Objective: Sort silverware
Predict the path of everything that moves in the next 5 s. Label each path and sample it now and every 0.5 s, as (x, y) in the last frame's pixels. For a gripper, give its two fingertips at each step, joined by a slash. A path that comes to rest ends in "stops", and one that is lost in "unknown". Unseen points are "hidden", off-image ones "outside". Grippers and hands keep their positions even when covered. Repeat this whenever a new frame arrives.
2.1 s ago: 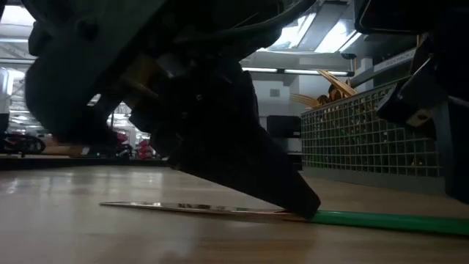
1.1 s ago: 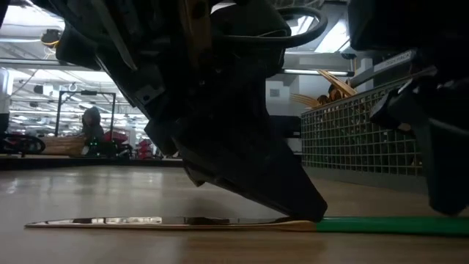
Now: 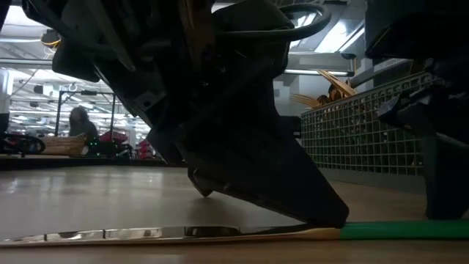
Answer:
gold knife with green handle: (293, 232) (292, 225) (284, 227) (276, 228) (276, 229) (278, 229) (278, 228) (276, 226) (283, 220) (295, 210) (295, 210)
robot's left gripper: (324, 237)/(325, 237) (332, 215)/(332, 214) (340, 191)/(341, 191) (335, 192)/(343, 191) (300, 233)/(296, 257) outside outside outside (291, 241)/(291, 247) (290, 228)/(290, 234) (290, 228)/(290, 234)
robot's right gripper: outside/(440, 253) outside outside outside outside outside/(468, 263) outside outside outside outside/(468, 190) outside/(463, 196)

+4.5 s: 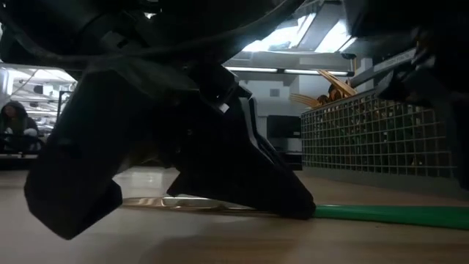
gold knife with green handle: (295, 210) (295, 210) (295, 210) (296, 210) (297, 210) (298, 210) (301, 208) (302, 203) stops
robot's left gripper: (290, 228)/(290, 234) (290, 228)/(290, 234) (290, 228)/(290, 234) (290, 228)/(290, 234) (290, 228)/(290, 234) (290, 228)/(290, 234) (298, 220)/(300, 224) (305, 192)/(308, 194) (291, 146)/(293, 145) (206, 170)/(203, 172) (195, 206)/(187, 218)
robot's right gripper: outside/(468, 190) outside/(463, 196) (453, 189)/(439, 192) (468, 227)/(449, 227) outside outside outside outside outside outside outside

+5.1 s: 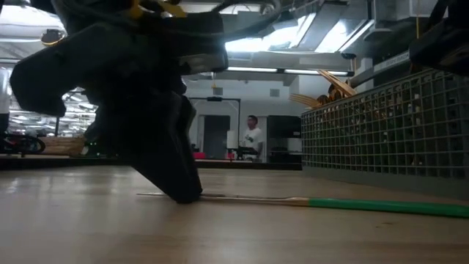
gold knife with green handle: (302, 202) (300, 201) (320, 206) (325, 207) (330, 211) (333, 211) (331, 211) (322, 205) (305, 172) (239, 120) (184, 59)
robot's left gripper: (193, 210)/(186, 220) (186, 226)/(186, 226) (224, 190)/(224, 190) (208, 194)/(205, 194) (186, 200)/(172, 202) (185, 199)/(175, 199) (184, 196)/(175, 194) (182, 109)/(175, 95) (156, 85)/(148, 67) outside outside
robot's right gripper: outside outside (459, 102)/(423, 109) (361, 188)/(331, 183) (353, 228)/(333, 219) (348, 227)/(343, 225) (345, 222)/(340, 220) (335, 217)/(330, 215) (304, 177)/(300, 177) (228, 123)/(228, 125) (169, 50)/(172, 52)

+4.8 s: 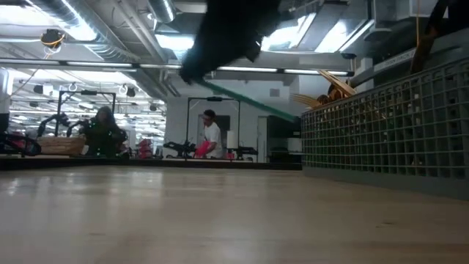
gold knife with green handle: (195, 81) (167, 26) (168, 25) (169, 25) (169, 25) (168, 32) (167, 37) hidden (317, 2) (336, 20) (366, 68)
robot's left gripper: outside (70, 36)/(78, 12) (131, 26)/(140, 8) (151, 27)/(160, 11) (154, 23)/(164, 8) (158, 18)/(161, 13) (159, 15)/(160, 15) (175, 19)/(176, 19) outside (319, 2)/(320, 2) (352, 45)/(355, 43)
robot's right gripper: (186, 79)/(188, 81) (161, 20)/(163, 23) (170, 23)/(173, 24) (171, 23)/(174, 24) (171, 23)/(173, 24) (170, 23)/(173, 24) (168, 21)/(171, 22) outside outside outside outside/(415, 1)

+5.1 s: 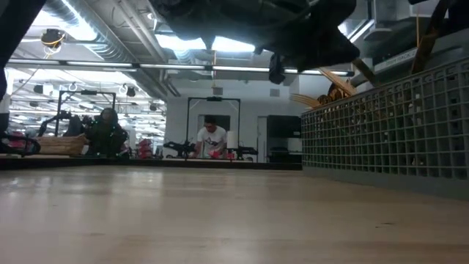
gold knife with green handle: (372, 79) (371, 98) (371, 105) (371, 105) (371, 105) (371, 105) (371, 105) (371, 105) (371, 105) (364, 106) (364, 106)
robot's left gripper: (354, 54)/(358, 50) outside (215, 0)/outside (140, 50)/(142, 44) (122, 46)/(123, 40) (121, 56)/(122, 51) (119, 65)/(120, 60) (117, 71)/(119, 67) (116, 75)/(118, 72) (110, 102)/(112, 98) (127, 70)/(123, 64)
robot's right gripper: outside outside outside outside outside (376, 14)/(373, 18) (396, 26)/(393, 29) (383, 46)/(381, 48) (380, 51)/(377, 53) (374, 56)/(373, 58) (374, 53)/(372, 55)

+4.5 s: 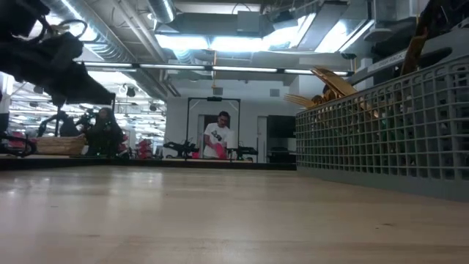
robot's left gripper: (110, 102)/(112, 98) (127, 70)/(123, 64) stops
robot's right gripper: (374, 56)/(373, 58) (374, 53)/(372, 55) (374, 52)/(372, 54) (374, 52)/(372, 54) (375, 38)/(373, 40) (377, 28)/(376, 30) (370, 53)/(369, 55) (367, 67)/(366, 68) (369, 55)/(368, 57) stops

